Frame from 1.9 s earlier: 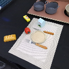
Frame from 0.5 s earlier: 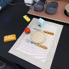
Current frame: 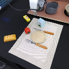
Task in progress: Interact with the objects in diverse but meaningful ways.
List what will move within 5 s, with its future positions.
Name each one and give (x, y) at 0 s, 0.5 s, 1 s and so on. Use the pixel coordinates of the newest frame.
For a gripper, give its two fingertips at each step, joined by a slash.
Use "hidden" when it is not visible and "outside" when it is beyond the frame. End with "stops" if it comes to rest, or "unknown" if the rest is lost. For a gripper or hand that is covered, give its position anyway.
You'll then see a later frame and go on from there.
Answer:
light blue milk carton: (42, 23) (42, 23) (42, 23) (42, 23) (42, 23) (42, 23) (42, 23) (42, 23) (42, 23) (40, 25) (34, 31)
gripper: (36, 10)/(37, 8) (39, 14)/(39, 12) (39, 16)/(38, 14) (40, 17)/(38, 15) (41, 18)/(39, 16) (41, 18)/(40, 17) (42, 19)/(41, 18) (43, 20)/(41, 18) (44, 20)/(41, 18) (41, 22)/(39, 20) (35, 28)/(33, 26)

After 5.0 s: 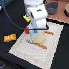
light blue milk carton: (34, 31) (24, 39) (17, 45) (18, 47) (18, 48) stops
gripper: (35, 28)/(33, 26) (25, 36)/(24, 33) (17, 44)/(17, 40) (18, 46)/(18, 42) (18, 47)/(18, 43) (19, 45)/(19, 41) (25, 37)/(25, 33) (27, 33)/(30, 30) (31, 29)/(33, 26) (32, 26)/(35, 24) (30, 26)/(33, 25)

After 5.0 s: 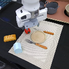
red toy tomato: (27, 31) (27, 31) (27, 31) (28, 31) (28, 31) (29, 31) (29, 31) (32, 25) (38, 25) (40, 27) (40, 32)
gripper: (30, 26)/(33, 25) (29, 25)/(32, 24) (26, 27)/(29, 26) (25, 28)/(28, 27) (26, 28)/(29, 28) (26, 29)/(29, 28) (26, 29)/(29, 28) (29, 23)/(33, 22) (34, 20)/(39, 20) (39, 25)/(43, 25) (37, 30)/(41, 31)

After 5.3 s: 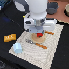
red toy tomato: (40, 34) (39, 35) (39, 35) (39, 35) (39, 35) (39, 35) stops
gripper: (37, 31)/(40, 32) (37, 32)/(40, 32) (37, 30)/(41, 30) (33, 24)/(37, 23) (26, 21)/(29, 20) (20, 18)/(23, 18) (18, 18)/(21, 17) (19, 19)/(20, 16) (15, 21)/(15, 19) (10, 27)/(10, 24) (10, 33)/(10, 31)

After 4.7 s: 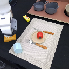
toy bread loaf: (10, 38) (10, 38) hidden hidden (17, 33) (28, 24) (32, 23) (37, 23) (40, 22) (43, 22) (43, 24)
gripper: (9, 30)/(9, 27) (11, 35)/(11, 33) (11, 38)/(11, 35) (11, 39)/(11, 36) (20, 31)/(18, 29) (29, 22)/(28, 20) (37, 19)/(35, 18) (41, 20)/(39, 19) (42, 20)/(41, 18) (45, 20)/(44, 18) (45, 22)/(44, 20)

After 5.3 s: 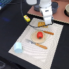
yellow butter box: (27, 19) (27, 19) (27, 19) (27, 19) (27, 19) (27, 19) (27, 19) (27, 19) (27, 19) (28, 18) (27, 16)
gripper: (45, 21)/(44, 19) (44, 15)/(43, 13) (38, 11)/(38, 9) (33, 10)/(34, 9) (30, 10)/(33, 9) (27, 12)/(30, 11) (25, 15)/(27, 14) (25, 17)/(28, 17) (26, 18)/(28, 18) (26, 18)/(29, 18) (24, 14)/(27, 13)

